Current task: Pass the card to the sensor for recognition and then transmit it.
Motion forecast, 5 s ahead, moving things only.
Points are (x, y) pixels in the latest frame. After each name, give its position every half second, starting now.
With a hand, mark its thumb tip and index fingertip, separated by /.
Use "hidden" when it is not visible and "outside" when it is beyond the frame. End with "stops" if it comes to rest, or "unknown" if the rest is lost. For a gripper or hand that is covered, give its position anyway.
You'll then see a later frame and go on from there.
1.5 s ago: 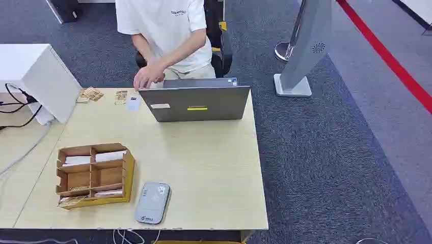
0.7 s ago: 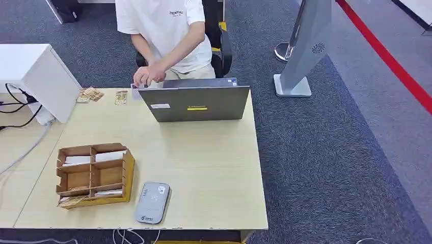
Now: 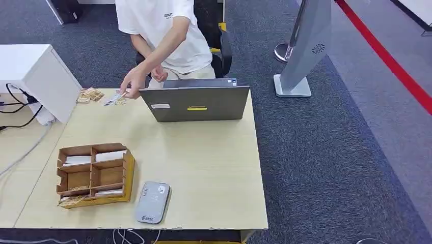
white ID card: (113, 100) (98, 103) (82, 106) (72, 107) (70, 107) hidden hidden (116, 135) (117, 156) (113, 182) (116, 189)
robot hand: outside outside outside (70, 114)/(67, 83) (70, 108)/(71, 96) (74, 110)/(76, 99) (83, 116)/(85, 104) (109, 140)/(114, 132) (109, 162)/(113, 156) (105, 189)/(109, 183) (109, 197)/(112, 191)
human hand on the right: (126, 95)/(121, 93) (108, 97)/(106, 97) (90, 99)/(91, 101) (79, 100)/(83, 104) (81, 98)/(86, 104) (104, 87)/(107, 95) (151, 68)/(154, 76) (151, 64)/(153, 72) (147, 60)/(149, 69) (146, 57)/(147, 68) (148, 57)/(147, 72)

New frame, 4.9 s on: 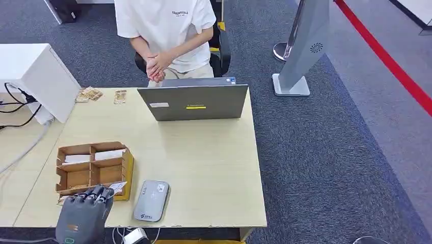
white ID card: (115, 188) (119, 195) (123, 202) (127, 210) (140, 212) (143, 211) (111, 184) hidden hidden hidden (129, 98)
robot hand: (108, 196)/(111, 190) (114, 202)/(117, 195) (120, 207)/(123, 200) (126, 212)/(130, 206) (133, 216)/(137, 210) (136, 215)/(140, 210) (102, 189)/(105, 182) (69, 134)/(70, 124) (40, 91)/(41, 78) (52, 102)/(49, 70) (69, 130)/(66, 89)
human hand on the right: (148, 57)/(147, 71) (148, 57)/(148, 72) (148, 57)/(149, 73) (148, 57)/(151, 74) (149, 57)/(151, 74) (149, 57)/(151, 74) (148, 57)/(150, 73) (101, 67)/(98, 84) (60, 79)/(58, 93) (102, 87)/(102, 96) (131, 88)/(132, 94)

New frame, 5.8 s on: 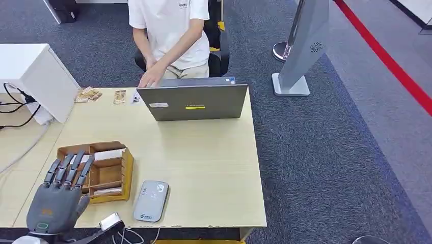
robot hand: (87, 197)/(92, 156) (85, 202)/(90, 160) (85, 205)/(90, 163) (86, 206)/(90, 164) (84, 210)/(89, 167) (79, 212)/(83, 170) (68, 213)/(68, 171) (63, 209)/(59, 167) (67, 206)/(62, 165) (73, 207)/(71, 166) (77, 206)/(76, 166)
human hand on the left: (155, 73)/(150, 82) (164, 65)/(161, 75) (170, 62)/(168, 72) (175, 62)/(173, 72) (175, 62)/(173, 72) (174, 62)/(173, 73) (174, 62)/(173, 73) (174, 63)/(174, 73) (176, 67)/(174, 76) (175, 73)/(169, 80) (175, 73)/(170, 80)
human hand on the right: (141, 85)/(138, 90) (157, 67)/(154, 77) (166, 60)/(163, 71) (171, 59)/(168, 69) (170, 58)/(168, 68) (170, 55)/(166, 66) (170, 54)/(166, 66) (172, 55)/(168, 67) (178, 67)/(177, 75) (184, 68)/(184, 75) (180, 69)/(181, 77)

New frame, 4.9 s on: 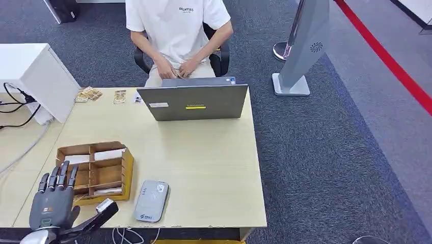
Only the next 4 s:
tan printed ticket: (72, 200) (72, 200) (72, 200) hidden hidden hidden (67, 183) hidden hidden
robot hand: (78, 206)/(76, 166) (77, 206)/(76, 166) (74, 207)/(72, 166) (74, 202)/(73, 176) (74, 197)/(73, 185) (71, 192)/(72, 183) (68, 187)/(70, 178) (57, 155)/(59, 144) (45, 116)/(46, 103)
human hand on the right: (180, 69)/(181, 77) (181, 69)/(182, 77) (182, 67)/(184, 75) (182, 67)/(184, 75) (182, 67)/(184, 75) (177, 66)/(178, 74) (171, 65)/(171, 72) (128, 66)/(122, 73) (76, 67)/(63, 75)

